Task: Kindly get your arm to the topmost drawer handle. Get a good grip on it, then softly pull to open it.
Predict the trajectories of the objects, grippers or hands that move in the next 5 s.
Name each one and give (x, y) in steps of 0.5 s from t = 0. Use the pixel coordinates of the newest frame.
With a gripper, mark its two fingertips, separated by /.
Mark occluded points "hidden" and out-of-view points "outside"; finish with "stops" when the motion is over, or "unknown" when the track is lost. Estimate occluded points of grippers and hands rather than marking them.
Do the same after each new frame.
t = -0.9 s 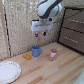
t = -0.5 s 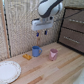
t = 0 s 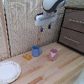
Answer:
gripper: (49, 29)/(42, 31) (52, 26)/(46, 30) (54, 24)/(49, 29) (58, 23)/(53, 29) (62, 22)/(57, 28) (65, 21)/(62, 28) (70, 19)/(67, 27) (78, 17)/(74, 24) (79, 17)/(76, 25) (80, 19)/(77, 24) (78, 21)/(77, 22)

